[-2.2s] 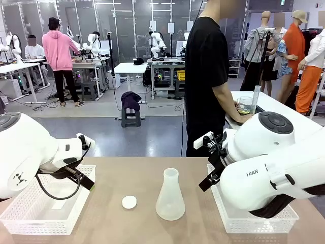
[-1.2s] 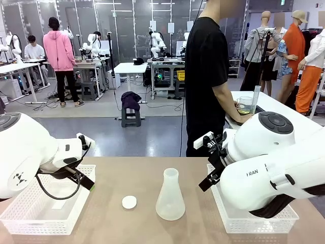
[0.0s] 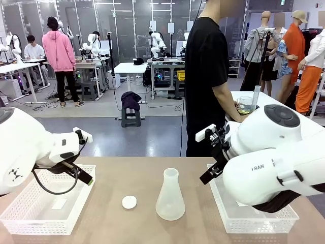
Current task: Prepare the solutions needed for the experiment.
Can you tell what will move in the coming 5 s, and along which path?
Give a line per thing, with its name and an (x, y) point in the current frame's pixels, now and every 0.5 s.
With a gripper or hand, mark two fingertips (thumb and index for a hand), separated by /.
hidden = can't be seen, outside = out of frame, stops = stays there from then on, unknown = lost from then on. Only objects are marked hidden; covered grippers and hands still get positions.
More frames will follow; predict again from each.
plastic graduated cylinder: (255, 101) hidden hidden (239, 97) (204, 102) (159, 103) (143, 109) (141, 120) (139, 129) (130, 134) (130, 137)
clear plastic beaker: (245, 105) hidden hidden (242, 100) (231, 100) (200, 106) (185, 113) (184, 129) (185, 142) (181, 147) (180, 146)
hand on the left: (251, 114)/(254, 116) outside outside (237, 105)/(241, 108) (205, 108)/(207, 113) (162, 109)/(163, 116) (147, 116)/(144, 124) (147, 129)/(143, 138) (145, 139)/(140, 149) (136, 144)/(131, 154) (136, 147)/(132, 157)
hand on the right: (238, 103)/(240, 107) outside outside (234, 98)/(236, 102) (225, 96)/(228, 100) (194, 99)/(201, 102) (186, 103)/(194, 109) (187, 116)/(196, 124) (190, 128)/(198, 135) (184, 132)/(192, 137) (183, 131)/(191, 134)
robot's left gripper: (89, 183)/(73, 173) (91, 164)/(75, 155) (69, 151)/(60, 150) (58, 151)/(60, 160) (67, 158)/(72, 169) (73, 148)/(77, 166) stops
robot's right gripper: (221, 169)/(203, 181) (221, 148)/(200, 156) (227, 138)/(207, 130) (226, 150)/(218, 127) (226, 159)/(221, 134) (227, 159)/(223, 133) (228, 160)/(224, 134) (236, 160)/(227, 140) (253, 155)/(240, 154) (256, 145)/(255, 157) (247, 148)/(257, 162)

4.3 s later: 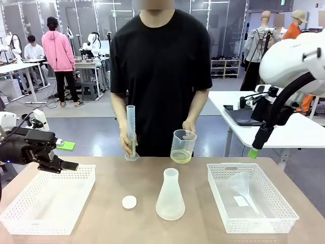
plastic graduated cylinder: (132, 133) (128, 136) (132, 138) (135, 138) (133, 136) (134, 137) (137, 138) (139, 138) (141, 137) stops
hand on the left: (137, 142)/(132, 153) (135, 147)/(130, 157) (139, 148)/(135, 158) (142, 147)/(139, 158) (140, 140)/(137, 156) (141, 140)/(138, 155) (143, 142)/(140, 155) (145, 141)/(141, 154) (147, 141)/(142, 153) stops
hand on the right: (186, 132)/(193, 137) (182, 132)/(190, 136) (184, 128)/(192, 131) (185, 127)/(194, 129) (184, 129)/(193, 132) (185, 130)/(194, 134) stops
robot's right gripper: (257, 149)/(250, 157) (249, 145)/(255, 159) (247, 148)/(257, 162) (246, 148)/(257, 162) (241, 155)/(252, 168) (239, 163)/(251, 173) (237, 169)/(251, 177) (238, 175)/(252, 180) (241, 179)/(248, 181) (245, 182)/(246, 182) (245, 182)/(246, 182)

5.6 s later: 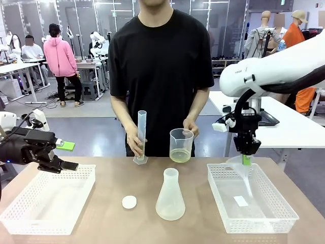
translucent plastic funnel: (241, 170) (245, 145) (246, 133) (244, 130) (239, 130) (234, 129) (203, 133) (173, 138) (167, 140) (167, 142) (167, 146)
robot's right gripper: (246, 165)/(247, 165) (251, 137)/(251, 138) (252, 126)/(253, 127) (251, 128)/(252, 129) (252, 128)/(252, 129) (239, 127)/(239, 128) (199, 135)/(200, 136) (178, 141)/(179, 142) (176, 142)/(177, 143) (176, 143)/(177, 144) (176, 147)/(177, 148)

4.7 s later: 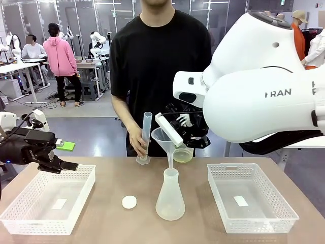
translucent plastic funnel: (167, 143) (168, 148) (167, 158) (168, 164) (170, 166) stops
plastic graduated cylinder: (146, 138) (146, 138) (145, 138) (145, 139) (144, 139) (144, 140) (144, 140) (144, 140) (142, 141) (136, 140) (136, 142)
clear plastic beaker: (183, 145) (183, 145) (183, 145) (183, 146) (182, 146) (182, 146) (182, 146) (183, 146) (186, 144) (195, 137) (194, 138)
hand on the left: (150, 141)/(146, 153) (150, 141)/(147, 153) (150, 141)/(146, 152) (150, 141)/(145, 153) (149, 142)/(145, 154) (149, 142)/(145, 155) (149, 142)/(145, 155) (149, 142)/(145, 155) (146, 141)/(143, 154) (137, 136)/(134, 149) (137, 137)/(133, 148)
hand on the right: (188, 129)/(197, 135) outside outside outside outside outside outside outside outside (199, 119)/(207, 126) (201, 119)/(207, 128)
robot's right gripper: (176, 144)/(176, 145) (176, 149)/(177, 150) (175, 159)/(176, 160) (176, 167)/(177, 168) (172, 162)/(181, 174) (172, 162)/(181, 175) (172, 162)/(181, 175) (172, 162)/(181, 174) (166, 146)/(175, 160) (205, 131)/(213, 146) (236, 132)/(235, 144)

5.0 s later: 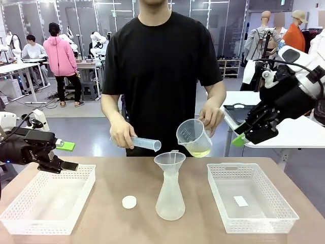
plastic graduated cylinder: (136, 142) (136, 141) (135, 140) (135, 139) (135, 136) (136, 133) (137, 133) (137, 133) (138, 132) (138, 132) (142, 133)
hand on the left: (137, 137)/(133, 148) (137, 135)/(132, 147) (137, 133)/(132, 144) (136, 131)/(130, 143) (137, 129)/(131, 141) (138, 127)/(132, 139) (139, 127)/(132, 139) (138, 128)/(135, 142) (140, 131)/(139, 145) (143, 136)/(141, 146) (146, 137)/(143, 146)
hand on the right: (201, 119)/(207, 128) (193, 121)/(202, 124) (188, 123)/(197, 124) (185, 123)/(193, 123) (180, 123)/(188, 123) (173, 124)/(182, 123) (174, 124)/(184, 123) (190, 121)/(199, 124) (199, 121)/(206, 126) (194, 125)/(202, 128) (198, 124)/(206, 128)
robot's right gripper: (236, 132)/(235, 144) (237, 135)/(234, 144) (236, 149)/(231, 151) (253, 154)/(248, 142) (243, 152)/(239, 134) (245, 152)/(241, 135) (245, 152)/(241, 135) (245, 152)/(241, 135) (245, 152)/(241, 135) (246, 151)/(242, 134) (229, 142)/(223, 127)

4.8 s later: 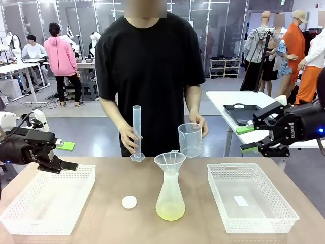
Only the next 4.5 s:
plastic graduated cylinder: (137, 134) (149, 133) (160, 132) (195, 147) (225, 162) stops
clear plastic beaker: (190, 140) (203, 138) (216, 136) (233, 157) (246, 175) stops
hand on the left: (142, 137)/(138, 147) (152, 136)/(151, 146) (162, 135)/(165, 144) (198, 150)/(198, 160) (227, 165)/(225, 174) (186, 148)/(192, 147) (123, 153)/(121, 159) (121, 155)/(120, 161) (120, 156)/(119, 162) (126, 156)/(124, 162)
hand on the right: (194, 125)/(202, 128) (204, 124)/(212, 127) (213, 122)/(222, 127) (232, 140)/(240, 144) (247, 157)/(255, 160) (248, 146)/(257, 152) (193, 147)/(193, 153) (191, 151)/(194, 156) (189, 150)/(191, 155) (197, 155)/(201, 159)
robot's right gripper: (240, 148)/(236, 132) (209, 136)/(201, 125) (206, 141)/(195, 137) (208, 139)/(197, 135) (206, 137)/(195, 133) (198, 128)/(189, 128) (194, 129)/(186, 129) (192, 135)/(184, 136) (187, 145)/(178, 146) (184, 153)/(175, 154)

